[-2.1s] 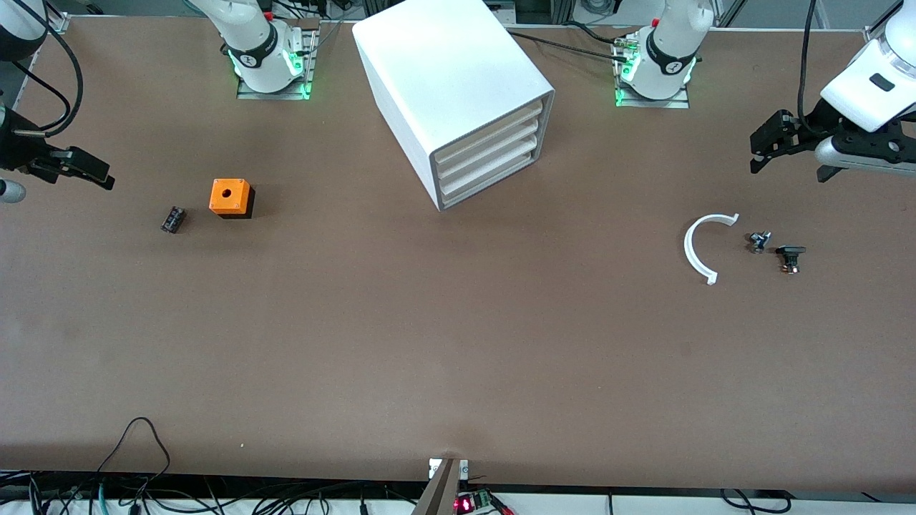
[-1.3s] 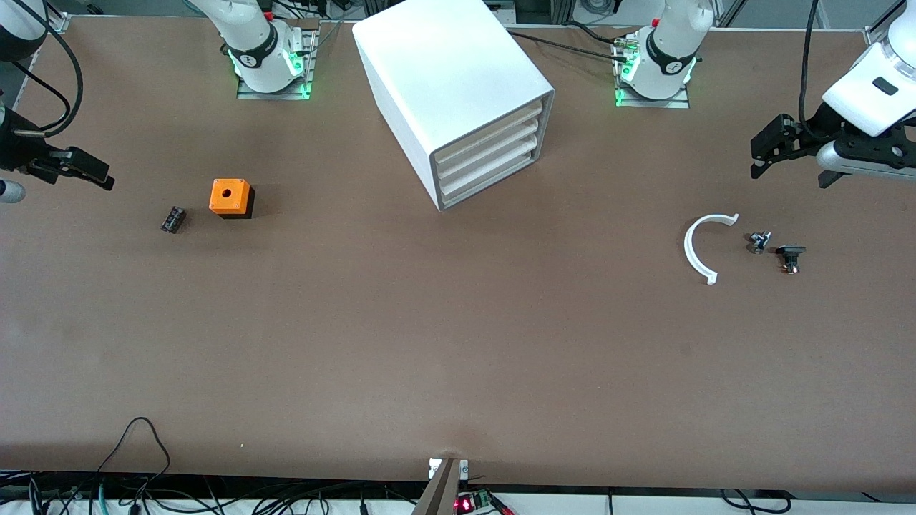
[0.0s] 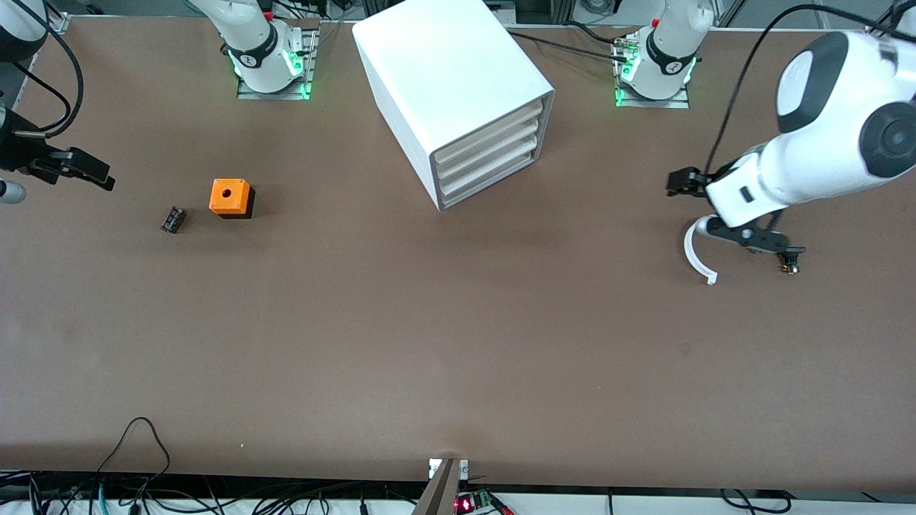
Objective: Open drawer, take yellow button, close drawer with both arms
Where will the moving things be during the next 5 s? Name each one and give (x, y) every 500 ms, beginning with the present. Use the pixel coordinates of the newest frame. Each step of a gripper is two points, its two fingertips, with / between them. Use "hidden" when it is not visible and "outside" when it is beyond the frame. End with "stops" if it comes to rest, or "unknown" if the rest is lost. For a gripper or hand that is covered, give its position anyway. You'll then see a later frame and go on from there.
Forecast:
white top drawer: (471, 93) (471, 93) (471, 93) (471, 93) (478, 106) (494, 133) (505, 153) (510, 165) stops
yellow button with black body: hidden hidden hidden hidden hidden hidden (498, 162) (504, 174) (507, 179) hidden hidden
robot's left gripper: (673, 186)/(721, 196) (564, 147)/(595, 156) (511, 122)/(540, 133) (499, 118)/(526, 129) (498, 120)/(519, 128) (520, 149)/(530, 153) (546, 182)/(556, 186) (577, 212)/(609, 223) (666, 189)/(712, 203) (759, 127)/(824, 131) (757, 148)/(824, 151)
robot's right gripper: (57, 179)/(109, 186) (59, 179)/(110, 186) (60, 180)/(111, 186) (60, 180)/(112, 186) (61, 180)/(113, 185) (60, 180)/(112, 185) (60, 180)/(112, 185) (100, 196)/(152, 197) (233, 236)/(281, 220) (388, 238)/(425, 206) (464, 223)/(491, 186)

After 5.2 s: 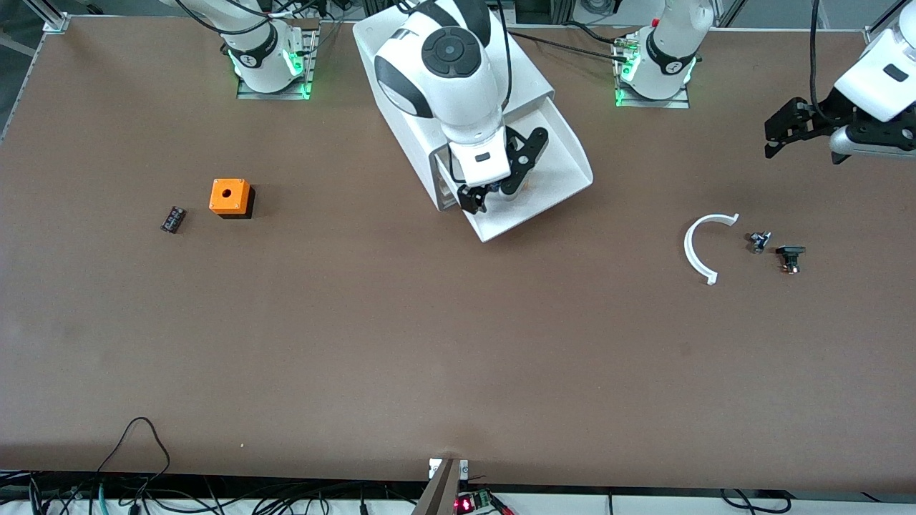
white top drawer: (512, 169) (512, 169) (512, 169) (512, 169) (512, 169) (512, 169) (512, 169) (512, 169) (505, 155) (493, 134) (481, 112)
yellow button with black body: hidden (507, 179) (507, 179) (507, 179) (507, 179) (508, 180) (434, 235) hidden hidden (249, 271) (234, 263)
robot's left gripper: (769, 150)/(834, 153) (770, 152)/(834, 155) (769, 153)/(833, 156) (759, 154)/(823, 159) (755, 165)/(818, 170) (733, 172)/(793, 179) (659, 223)/(711, 223) (585, 239)/(626, 230) (542, 215)/(578, 200) (514, 185)/(549, 169) (504, 163)/(539, 147)
robot's right gripper: (481, 210)/(504, 173) (487, 199)/(503, 162) (488, 199)/(500, 162) (489, 200)/(497, 164) (495, 192)/(497, 174) (501, 191)/(504, 174) (430, 234)/(445, 219) (260, 288)/(282, 282) (230, 275)/(249, 273) (241, 265)/(259, 263) (220, 256)/(238, 255)

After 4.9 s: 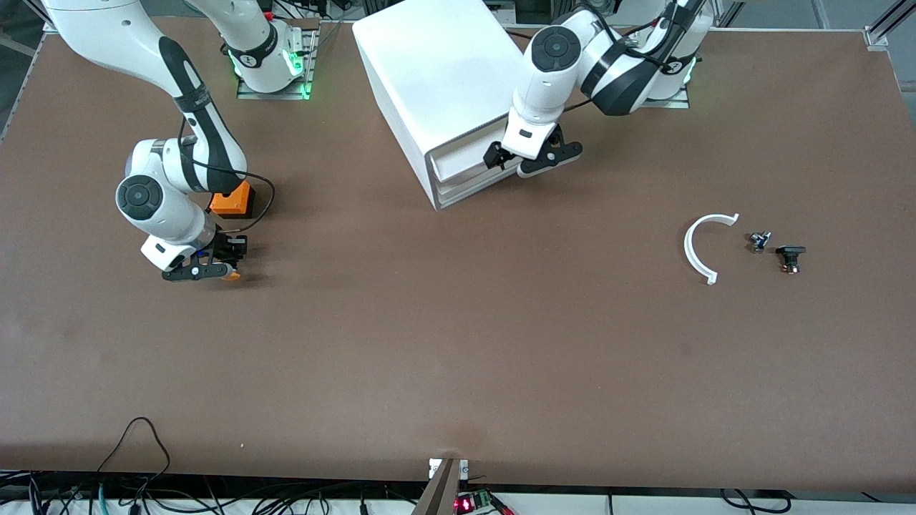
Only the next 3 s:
white top drawer: (481, 113) (478, 107) (478, 107) (473, 96) stops
robot's left gripper: (504, 164)/(540, 148) (501, 157)/(537, 141) (502, 153)/(538, 138) (500, 151)/(537, 135) (561, 218)/(598, 197) (699, 187)/(753, 176) (740, 171)/(803, 170)
robot's right gripper: (220, 257)/(238, 255) (212, 255)/(250, 255) (185, 252)/(230, 257) (146, 231)/(197, 239) (94, 219)/(151, 229) (36, 209)/(94, 216) (48, 199)/(104, 206)

